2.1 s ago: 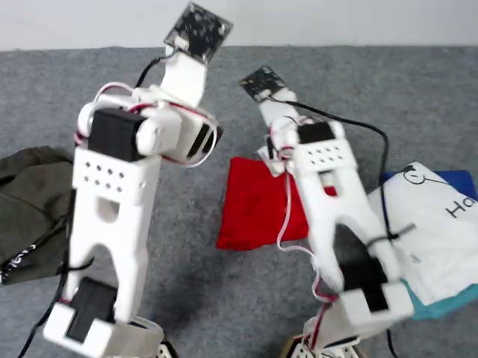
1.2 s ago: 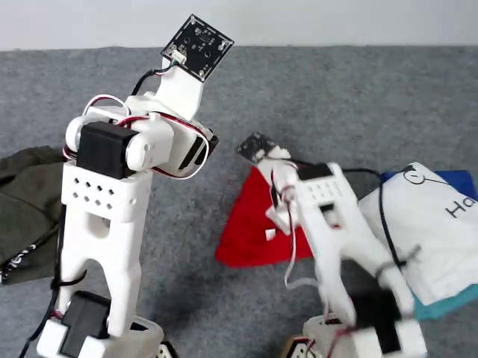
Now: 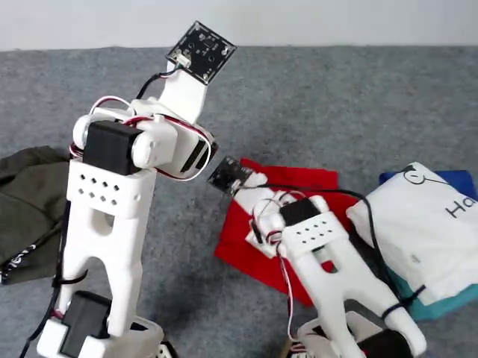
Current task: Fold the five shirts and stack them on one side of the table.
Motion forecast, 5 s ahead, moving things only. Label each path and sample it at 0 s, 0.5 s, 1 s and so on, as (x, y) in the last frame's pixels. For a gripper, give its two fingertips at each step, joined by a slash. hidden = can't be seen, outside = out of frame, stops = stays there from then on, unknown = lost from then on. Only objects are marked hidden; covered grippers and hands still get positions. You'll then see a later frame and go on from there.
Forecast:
red shirt: (282, 224) (282, 224) (282, 224) (283, 224) (283, 225) (289, 218) (291, 210) (291, 208) (291, 208) (288, 207) (281, 200)
right gripper: (265, 260)/(274, 254) (264, 279)/(273, 274) (291, 247)/(304, 241) (310, 227)/(326, 220) (317, 226)/(333, 218) (321, 211)/(339, 202) (315, 199)/(335, 190) (316, 199)/(339, 191) (326, 201)/(347, 193) (317, 202)/(331, 197) (310, 191)/(317, 187)

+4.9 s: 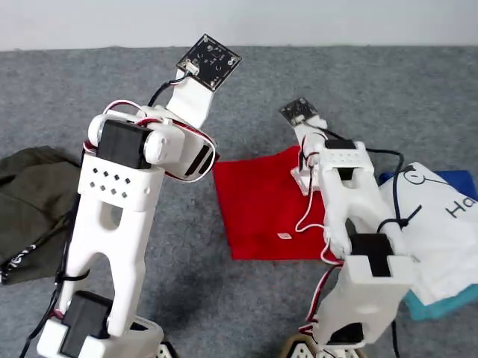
red shirt: (277, 204) (297, 182) (357, 195) (406, 208) (413, 217) (417, 221) stops
left gripper: (207, 168)/(212, 164) (207, 168)/(212, 164) (207, 168)/(212, 164) (207, 168)/(212, 164) (207, 168)/(212, 165) (206, 172)/(211, 168) (192, 173)/(198, 170) (104, 178)/(109, 174) (18, 214)/(22, 203) (0, 243)/(1, 221) (0, 247)/(0, 228)
right gripper: (308, 197)/(316, 193) (316, 166)/(323, 164) (391, 185)/(397, 186) (453, 207)/(458, 211) (463, 234)/(468, 239) (469, 245)/(475, 252) (464, 247)/(474, 262) (417, 258)/(433, 267) (374, 280)/(390, 282) (381, 287)/(392, 289) (384, 288)/(394, 289)

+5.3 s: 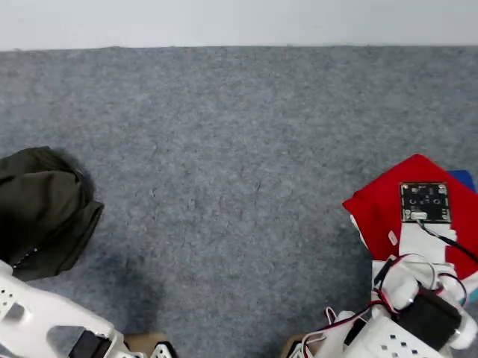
dark olive printed shirt: (39, 212) (39, 212) (39, 212) (47, 203) (56, 193) (81, 188) (129, 187) (178, 186) (206, 184) stops
left gripper: (0, 246)/(0, 231) (0, 237)/(0, 233) (0, 234)/(0, 230) (48, 186)/(50, 182) (97, 137)/(101, 135) (137, 111)/(143, 109) (165, 118)/(172, 116) (192, 124)/(202, 123) (197, 140)/(210, 134) (174, 165)/(191, 151) (189, 176)/(203, 162)
right gripper: (384, 288)/(394, 289) (384, 288)/(394, 289) (384, 288)/(394, 289) (384, 288)/(394, 289) (384, 288)/(394, 289) (383, 287)/(394, 289) (381, 285)/(393, 287) (380, 283)/(391, 285) (361, 258)/(375, 256) (321, 207)/(340, 200) (309, 200)/(331, 192)

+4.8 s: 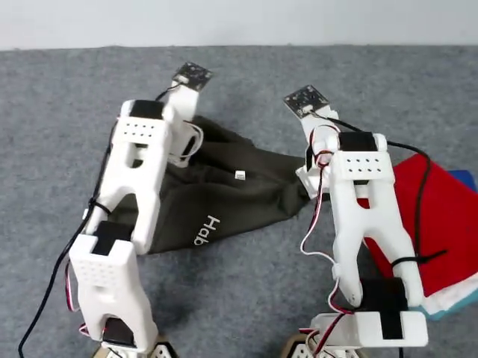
dark olive printed shirt: (205, 183) (205, 183) (204, 180) (204, 179) (204, 178) (204, 178) (206, 176) (188, 152) (183, 153) (185, 168) (185, 167)
left gripper: (178, 172)/(194, 157) (205, 183)/(217, 169) (200, 166)/(205, 162) (199, 163)/(205, 159) (199, 154)/(204, 151) (199, 154)/(204, 151) (196, 153)/(202, 149) (158, 85)/(164, 82) (156, 96)/(162, 92) (175, 147)/(181, 143) (175, 148)/(181, 145)
right gripper: (309, 200)/(331, 192) (309, 200)/(331, 192) (308, 201)/(331, 193) (320, 193)/(341, 185) (314, 205)/(329, 198) (318, 199)/(326, 195) (326, 185)/(334, 181) (344, 143)/(354, 135) (319, 154)/(332, 144) (276, 187)/(293, 176) (281, 170)/(291, 163)

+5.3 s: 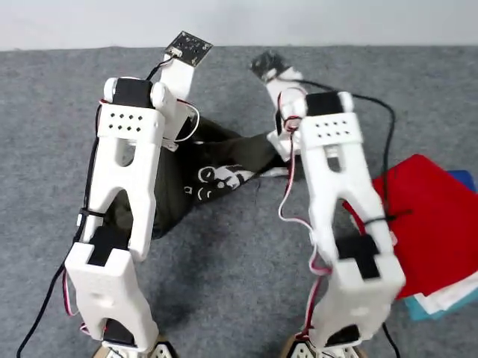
dark olive printed shirt: (185, 166) (188, 167) (199, 177) (205, 183) (205, 183) (201, 179) (194, 168) (238, 203) (233, 260) (233, 229) (225, 180)
left gripper: (175, 149)/(181, 145) (175, 155)/(181, 151) (175, 157)/(181, 153) (175, 157)/(181, 154) (175, 158)/(181, 154) (170, 152)/(176, 148) (138, 124)/(140, 121) (66, 154)/(56, 150) (20, 230)/(8, 226) (56, 162)/(42, 156) (112, 81)/(106, 77)
right gripper: (283, 159)/(290, 154) (300, 163)/(307, 159) (296, 226)/(305, 220) (291, 262)/(304, 253) (291, 268)/(307, 258) (295, 244)/(303, 239) (316, 172)/(326, 166) (404, 177)/(424, 170) (438, 227)/(466, 220) (414, 144)/(430, 136) (327, 66)/(335, 62)

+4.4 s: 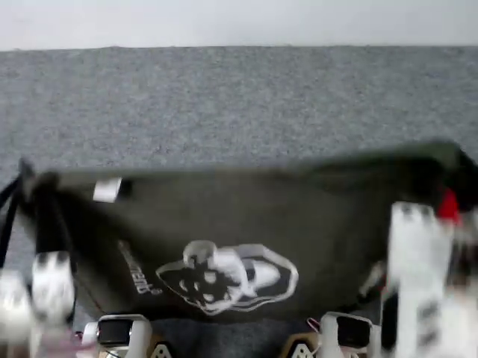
dark olive printed shirt: (235, 239) (226, 190) (220, 142) (217, 131) (216, 144) (220, 177) (222, 185) (226, 192) (228, 197) stops
left gripper: (42, 180)/(27, 173) (111, 89)/(105, 86) (116, 46)/(111, 42) (119, 33)/(114, 30) (119, 60)/(116, 57) (114, 130)/(120, 125) (104, 170)/(111, 164) (110, 215)/(117, 208) (98, 204)/(112, 196) (87, 177)/(102, 166) (112, 157)/(131, 149)
right gripper: (435, 160)/(453, 152) (331, 78)/(339, 74) (309, 20)/(317, 17) (300, 25)/(308, 22) (289, 53)/(297, 50) (293, 113)/(300, 109) (303, 179)/(312, 177) (310, 239)/(322, 241) (321, 224)/(338, 217) (321, 201)/(341, 193) (290, 172)/(311, 163)

